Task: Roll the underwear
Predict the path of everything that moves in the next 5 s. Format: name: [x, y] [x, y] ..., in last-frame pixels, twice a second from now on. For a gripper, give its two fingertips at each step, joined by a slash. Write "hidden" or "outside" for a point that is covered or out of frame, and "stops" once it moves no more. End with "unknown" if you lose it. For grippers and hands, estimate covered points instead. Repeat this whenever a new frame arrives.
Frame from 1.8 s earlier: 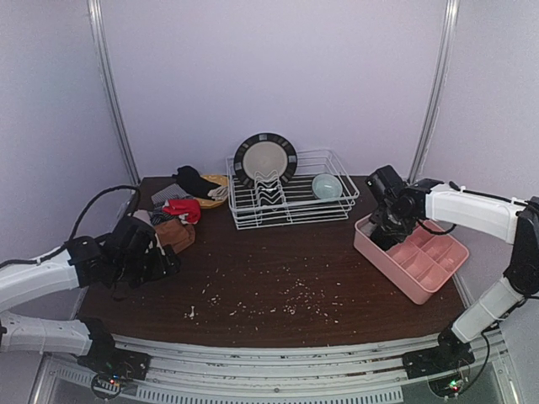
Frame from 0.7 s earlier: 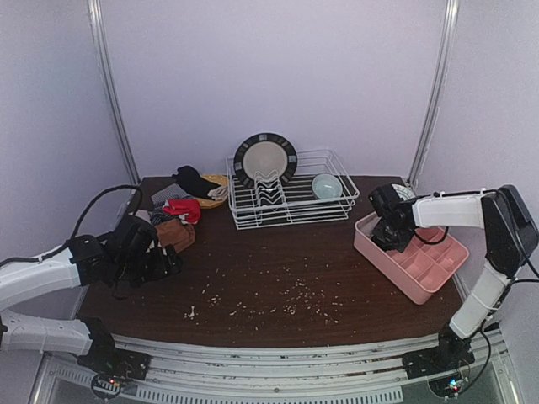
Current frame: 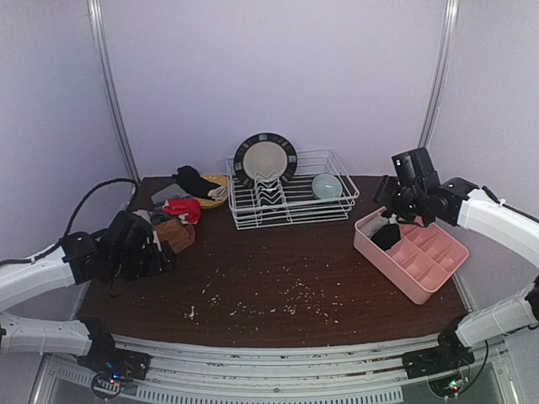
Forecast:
brown underwear with cream waistband: [171, 237] [171, 237] [171, 237] [167, 231] [235, 251] [336, 290] [339, 290] [340, 291] [325, 292] [317, 292] [315, 294]
left gripper: [175, 266]/[174, 257] [173, 244]/[173, 234] [167, 241]/[169, 232] [163, 234]/[166, 227] [186, 233]/[187, 226] [221, 274]/[224, 267] [223, 291]/[226, 284] [225, 296]/[228, 290] [256, 309]/[259, 298] [281, 318]/[287, 308] [275, 322]/[281, 315]
right gripper: [376, 200]/[385, 209] [353, 223]/[364, 239] [352, 230]/[365, 254] [368, 225]/[381, 252] [364, 232]/[378, 258] [335, 263]/[349, 283] [300, 292]/[310, 303] [292, 297]/[301, 307] [308, 281]/[315, 289] [322, 269]/[327, 275] [329, 264]/[333, 269]

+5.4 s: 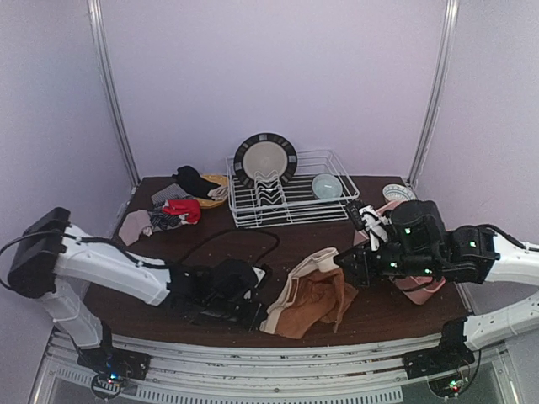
brown underwear with cream waistband: [310, 296] [295, 304] [286, 311] [292, 309] [293, 303] [291, 301] [289, 299] [295, 300] [295, 300] [291, 299] [286, 297]
left gripper: [264, 324]/[267, 318] [237, 308]/[240, 302] [220, 290]/[223, 284] [228, 280]/[235, 270] [238, 288]/[245, 280] [247, 297]/[253, 292] [236, 295]/[241, 291] [227, 300]/[233, 293] [232, 320]/[242, 312] [237, 336]/[249, 325] [231, 333]/[242, 319]
right gripper: [334, 258]/[338, 263] [339, 260]/[343, 265] [339, 263]/[343, 268] [327, 260]/[332, 267] [327, 266]/[333, 275] [335, 291]/[341, 301] [344, 296]/[349, 306] [335, 292]/[341, 301] [314, 272]/[320, 281] [304, 256]/[310, 262] [286, 252]/[294, 257]

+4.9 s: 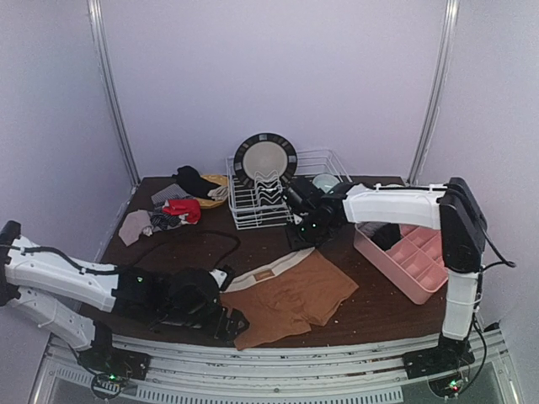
brown underwear with cream waistband: [286, 297] [286, 297] [286, 296] [287, 295] [289, 295] [292, 295] [260, 300] [244, 304] [252, 302] [260, 293] [262, 292]
left gripper: [236, 338]/[248, 325] [206, 301]/[211, 288] [210, 299]/[215, 289] [215, 297]/[219, 289] [219, 295]/[223, 289] [224, 295]/[229, 289] [193, 290]/[197, 284] [179, 290]/[183, 286] [208, 265]/[212, 264] [231, 245]/[236, 243] [248, 245]/[254, 244]
right gripper: [291, 247]/[299, 251] [252, 290]/[262, 302] [247, 317]/[255, 327] [241, 343]/[249, 351] [239, 358]/[246, 366] [241, 359]/[248, 366] [219, 362]/[226, 370] [227, 349]/[237, 361] [267, 300]/[276, 313] [289, 289]/[297, 301] [301, 294]/[307, 305]

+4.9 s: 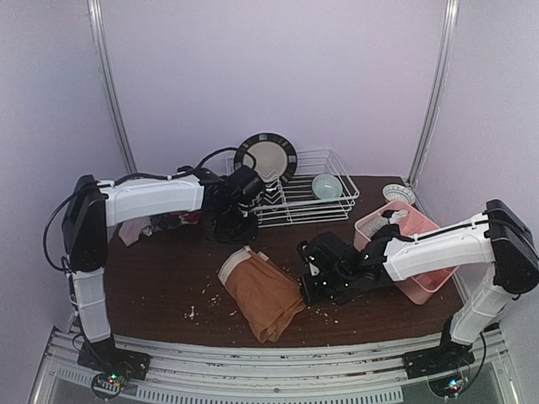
brown underwear with cream waistband: [262, 292] [264, 293] [265, 294] [265, 294] [267, 295] [273, 301] [273, 302] [274, 305] [275, 308] [294, 308] [287, 312]
left gripper: [245, 245]/[250, 244] [261, 246]/[270, 246] [247, 264]/[258, 261] [241, 282]/[248, 278] [242, 287]/[248, 283] [248, 289]/[255, 284] [238, 285]/[248, 278] [244, 290]/[252, 284] [250, 294]/[257, 291] [257, 294]/[264, 289] [249, 299]/[257, 294]
right gripper: [301, 294]/[307, 305] [303, 297]/[309, 307] [289, 293]/[297, 304] [261, 304]/[273, 319] [266, 334]/[277, 346] [281, 342]/[290, 351] [288, 282]/[297, 293] [292, 287]/[299, 296] [295, 292]/[301, 299] [316, 292]/[322, 299] [290, 289]/[295, 297]

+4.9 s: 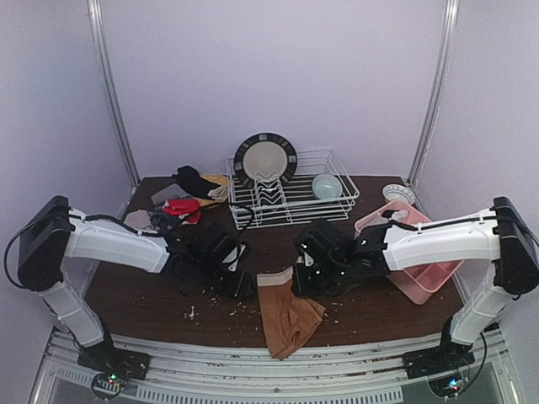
brown underwear with cream waistband: [288, 311] [277, 316] [274, 316] [273, 315] [273, 313] [273, 312] [273, 312] [269, 315] [264, 318] [262, 318] [260, 318]
left gripper: [249, 298]/[257, 293] [248, 307]/[255, 302] [250, 307]/[256, 301] [251, 310]/[256, 304] [252, 290]/[259, 283] [266, 289]/[274, 281] [264, 289]/[272, 284] [253, 295]/[260, 289] [241, 303]/[247, 295] [235, 307]/[241, 295] [229, 295]/[236, 286]
right gripper: [292, 288]/[297, 295] [267, 299]/[272, 306] [261, 301]/[266, 310] [259, 307]/[265, 317] [278, 306]/[286, 317] [288, 302]/[297, 315] [292, 300]/[301, 315] [275, 322]/[286, 335] [268, 343]/[278, 354] [269, 351]/[278, 362] [269, 353]/[279, 364]

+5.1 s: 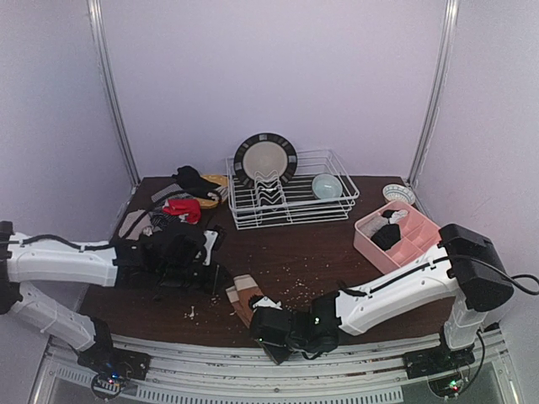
brown underwear with cream waistband: [259, 318] [261, 318] [264, 317] [268, 317] [269, 315] [272, 311] [274, 311] [274, 311] [275, 310] stops
left gripper: [227, 290]/[233, 283] [248, 296]/[254, 289] [234, 309]/[240, 299] [235, 295]/[243, 284] [242, 295]/[250, 285] [244, 316]/[252, 305] [242, 339]/[249, 323] [226, 334]/[234, 316] [222, 332]/[229, 314] [216, 333]/[223, 315] [212, 334]/[220, 316]
right gripper: [269, 353]/[279, 364] [273, 352]/[282, 362] [287, 341]/[296, 351] [287, 330]/[302, 346] [303, 346]/[312, 355] [303, 319]/[312, 331] [288, 292]/[297, 306] [269, 323]/[285, 338] [259, 350]/[280, 363] [264, 355]/[286, 364] [266, 358]/[291, 364]

